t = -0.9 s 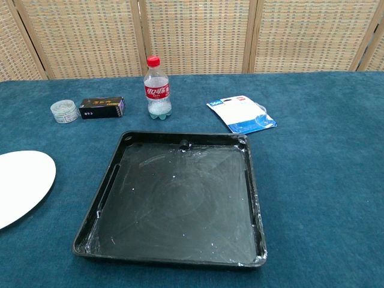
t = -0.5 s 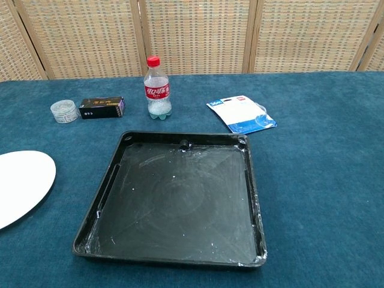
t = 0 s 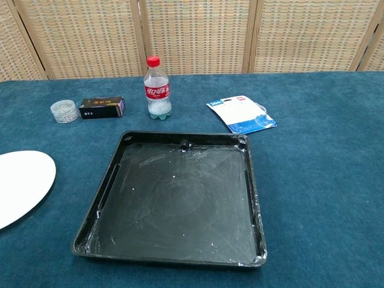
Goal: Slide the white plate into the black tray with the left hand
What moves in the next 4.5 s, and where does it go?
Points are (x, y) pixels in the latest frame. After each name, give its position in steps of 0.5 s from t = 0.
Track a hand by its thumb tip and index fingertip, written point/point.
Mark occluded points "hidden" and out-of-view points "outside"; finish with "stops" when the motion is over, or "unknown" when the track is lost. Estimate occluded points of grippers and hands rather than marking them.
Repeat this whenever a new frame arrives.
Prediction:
white round plate: (0, 192) (0, 192) (0, 190) (0, 182) (0, 151) (18, 78) (150, 143) (173, 178) (169, 189) (165, 201)
left robot hand: outside outside outside outside outside outside (115, 160)/(114, 152) (142, 189)/(144, 182) (131, 212)/(179, 132) (74, 222)/(143, 147)

